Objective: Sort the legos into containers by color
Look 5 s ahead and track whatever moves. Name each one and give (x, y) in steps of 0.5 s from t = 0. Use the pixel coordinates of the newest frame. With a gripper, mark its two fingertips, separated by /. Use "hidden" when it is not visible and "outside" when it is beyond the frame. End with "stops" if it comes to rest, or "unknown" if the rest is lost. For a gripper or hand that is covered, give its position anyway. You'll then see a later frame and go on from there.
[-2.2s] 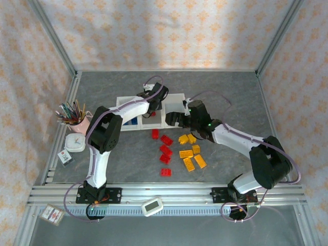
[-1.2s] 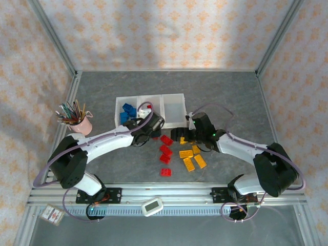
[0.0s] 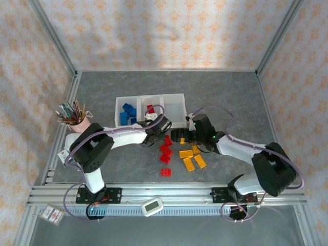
robot's left gripper: (152, 133)/(159, 132) (151, 135)/(156, 134) (147, 126)/(152, 125) (145, 106)/(150, 104) (144, 106)/(152, 105) (144, 111)/(154, 109) (153, 134)/(165, 131) (159, 139)/(170, 136) (164, 137)/(171, 136) (166, 137)/(170, 136) (160, 125)/(164, 124)
robot's right gripper: (172, 135)/(186, 134) (172, 135)/(187, 134) (170, 126)/(184, 125) (169, 118)/(184, 119) (169, 117)/(184, 118) (172, 117)/(187, 117) (181, 127)/(196, 129) (184, 127)/(199, 129) (184, 127)/(198, 130) (183, 127)/(198, 129) (179, 122)/(193, 123)

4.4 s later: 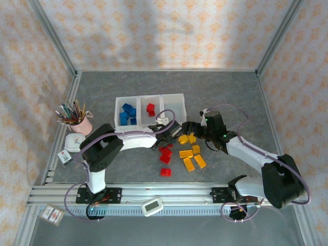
red lego brick: (168, 142) hidden hidden hidden (152, 114) (152, 114) (152, 114) (152, 114) (152, 114) (152, 114) hidden
robot's left gripper: (166, 137)/(170, 136) (162, 128)/(167, 127) (149, 105)/(154, 103) (146, 102)/(154, 100) (145, 106)/(155, 104) (155, 140)/(167, 139) (157, 151)/(170, 148) (165, 147)/(176, 145) (166, 147)/(173, 146) (168, 145)/(172, 144) (156, 123)/(161, 122)
robot's right gripper: (183, 127)/(198, 129) (181, 123)/(195, 124) (174, 120)/(188, 121) (174, 118)/(188, 120) (173, 119)/(188, 120) (178, 135)/(193, 135) (182, 142)/(197, 142) (185, 139)/(199, 141) (185, 139)/(199, 141) (185, 138)/(199, 140) (180, 126)/(194, 128)

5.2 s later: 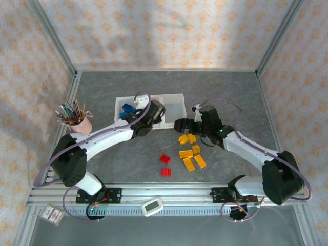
small red lego brick: (165, 159) (165, 159) (165, 159) (165, 159) hidden hidden hidden (169, 160) hidden hidden (149, 115)
robot's left gripper: (149, 113)/(153, 112) (145, 100)/(150, 98) (144, 101)/(153, 99) (153, 140)/(166, 139) (157, 157)/(170, 154) (162, 158)/(173, 155) (166, 157)/(173, 155) (166, 154)/(171, 153) (146, 119)/(150, 117) (142, 103)/(150, 100) (133, 111)/(146, 107)
robot's right gripper: (176, 125)/(190, 126) (173, 119)/(188, 121) (174, 119)/(188, 120) (179, 134)/(194, 135) (183, 144)/(198, 145) (185, 142)/(199, 144) (185, 141)/(199, 143) (185, 141)/(199, 143) (179, 133)/(193, 134) (175, 127)/(190, 127) (165, 140)/(180, 134)

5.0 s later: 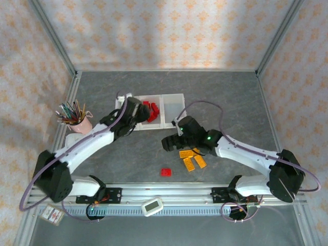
small red lego brick: (166, 172) hidden (166, 172) hidden hidden hidden hidden (152, 110) stops
robot's left gripper: (132, 114)/(145, 109) (123, 139)/(139, 134) (122, 142)/(138, 137) (121, 142)/(137, 136) (120, 141)/(136, 134) (119, 131)/(136, 123) (118, 127)/(134, 119) (129, 127)/(145, 121) (145, 132)/(161, 128) (148, 134)/(164, 130) (148, 133)/(164, 129)
robot's right gripper: (165, 142)/(180, 136) (163, 172)/(174, 161) (165, 176)/(175, 166) (163, 170)/(169, 164) (160, 153)/(165, 150) (150, 116)/(155, 115) (146, 104)/(156, 101) (163, 109)/(178, 107) (186, 130)/(203, 129) (187, 132)/(201, 132) (192, 135)/(203, 136)

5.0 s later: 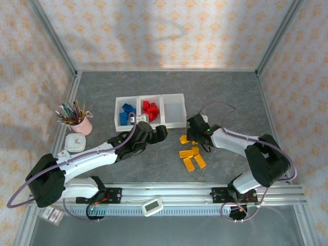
small yellow lego brick: (194, 139) hidden hidden (169, 109) (168, 108) (168, 108) (168, 108) (168, 108) hidden (168, 108) (168, 108)
small yellow lego brick: (184, 139) (183, 140) (182, 141) (182, 141) (182, 141) hidden hidden hidden hidden (176, 111) (176, 111)
robot's left gripper: (148, 133)/(164, 129) (148, 133)/(164, 129) (145, 128)/(161, 123) (136, 122)/(152, 116) (138, 125)/(154, 120) (143, 137)/(159, 132) (142, 139)/(157, 133) (137, 133)/(153, 127) (132, 128)/(148, 121) (133, 128)/(149, 122) (146, 137)/(163, 134)
robot's right gripper: (191, 134)/(203, 135) (194, 138)/(202, 139) (187, 121)/(193, 121) (169, 105)/(177, 105) (175, 118)/(187, 117) (178, 143)/(191, 141) (178, 142)/(185, 141) (171, 122)/(177, 121) (169, 111)/(177, 110) (172, 109)/(183, 108) (190, 138)/(202, 139)

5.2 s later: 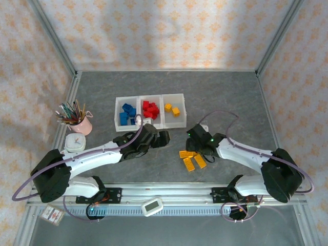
small yellow lego brick: (195, 151) (195, 151) hidden hidden (174, 118) stops
long yellow lego brick: (186, 154) (186, 154) (186, 153) (186, 153) (186, 153) hidden hidden hidden (190, 153) (180, 132) (173, 116)
robot's left gripper: (149, 138)/(166, 135) (151, 137)/(168, 134) (151, 136)/(168, 134) (141, 126)/(157, 120) (136, 124)/(152, 117) (141, 130)/(157, 125) (143, 138)/(159, 133) (141, 138)/(157, 133) (140, 137)/(157, 132) (137, 131)/(153, 125) (133, 124)/(150, 118)
robot's right gripper: (190, 145)/(202, 146) (192, 147)/(200, 147) (195, 147)/(200, 147) (177, 116)/(183, 116) (170, 106)/(179, 105) (180, 130)/(191, 128) (177, 154)/(192, 149) (183, 152)/(197, 148) (187, 147)/(193, 146) (178, 124)/(183, 123) (171, 102)/(179, 101)

